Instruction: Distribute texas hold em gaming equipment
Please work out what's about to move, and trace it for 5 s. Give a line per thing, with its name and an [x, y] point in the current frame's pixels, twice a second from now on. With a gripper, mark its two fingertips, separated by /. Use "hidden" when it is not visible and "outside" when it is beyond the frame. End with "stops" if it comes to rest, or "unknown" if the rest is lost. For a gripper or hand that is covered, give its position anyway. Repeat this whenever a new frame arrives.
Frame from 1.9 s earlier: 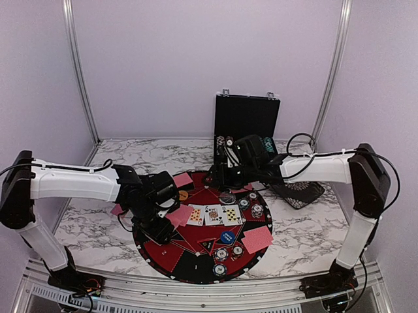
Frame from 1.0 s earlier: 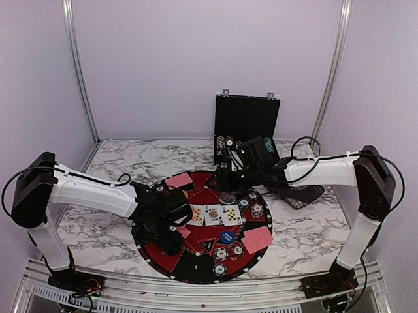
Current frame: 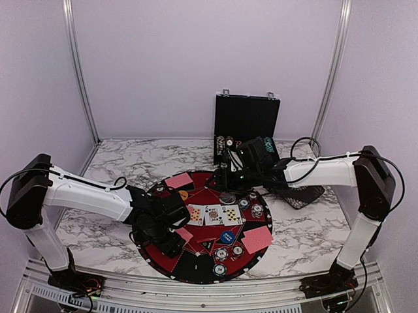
left gripper: [180, 253]/[161, 235] [180, 254]/[160, 235] [179, 254]/[159, 235] [177, 252]/[156, 234] [174, 250]/[154, 233] [172, 248]/[152, 232] [169, 246]/[149, 231] [167, 244]/[147, 230] [165, 242]/[144, 229] [162, 240]/[142, 228] [160, 238]/[139, 227]
right gripper: [206, 186]/[208, 180] [206, 187]/[208, 180] [205, 188]/[207, 183] [203, 188]/[205, 183] [201, 188]/[203, 183] [200, 188]/[201, 183] [198, 188]/[199, 183] [196, 188]/[198, 183] [195, 188]/[196, 183] [193, 188]/[194, 183] [191, 188]/[192, 183]

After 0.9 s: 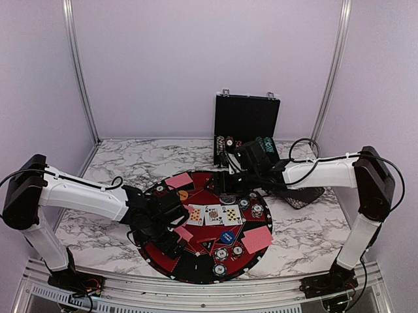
left gripper: [180, 254]/[159, 235] [177, 252]/[157, 234] [175, 250]/[154, 233] [172, 248]/[152, 232] [170, 246]/[150, 231] [167, 245]/[147, 230] [165, 243]/[145, 229] [163, 241]/[142, 228] [160, 239]/[140, 227] [158, 237]/[137, 226] [155, 235]/[135, 225]
right gripper: [205, 188]/[207, 183] [203, 188]/[205, 183] [202, 188]/[203, 183] [200, 188]/[202, 183] [198, 188]/[200, 183] [197, 188]/[198, 183] [195, 188]/[196, 183] [193, 188]/[194, 183] [192, 188]/[192, 183] [190, 188]/[191, 183] [188, 188]/[189, 183]

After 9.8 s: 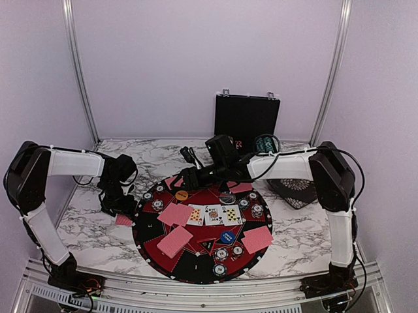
left gripper: [132, 216]/[111, 215] [132, 217]/[111, 216] [132, 219]/[111, 218] [131, 220]/[111, 219] [131, 221]/[111, 221] [131, 223]/[111, 223] [131, 224]/[111, 224] [131, 226]/[111, 226] [131, 227]/[111, 228] stops
right gripper: [172, 188]/[171, 183] [167, 193]/[166, 188] [162, 198]/[162, 193] [157, 203]/[157, 197] [153, 207]/[152, 202] [148, 212]/[147, 207] [143, 217]/[143, 211] [138, 222]/[138, 216] [133, 226]/[133, 221] [129, 231]/[128, 226] [124, 236]/[124, 230]

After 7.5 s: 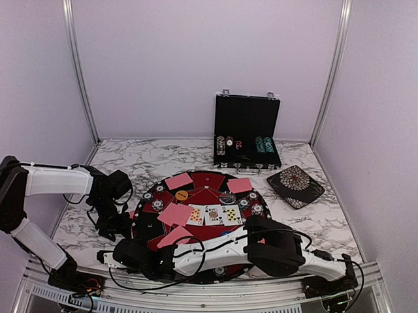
left gripper: [129, 237]/[111, 239] [130, 231]/[110, 234] [130, 226]/[110, 229] [130, 221]/[109, 223] [131, 215]/[108, 218] stops
right gripper: [100, 260]/[100, 254] [107, 247]/[105, 239] [113, 235]/[111, 224] [120, 223]/[116, 209] [127, 211]/[122, 194] [129, 207]/[124, 189] [130, 206]/[125, 188] [131, 204]/[126, 188] [132, 203]/[127, 187] stops

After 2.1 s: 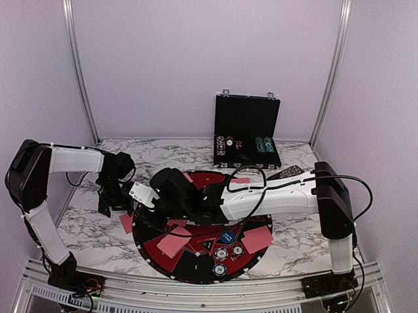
right gripper: [129, 207]/[123, 190] [130, 206]/[124, 189] [131, 205]/[125, 188] [132, 204]/[127, 187] [132, 203]/[128, 187] [133, 202]/[129, 186] [134, 201]/[130, 185] [135, 200]/[131, 184] [136, 199]/[132, 183] stops

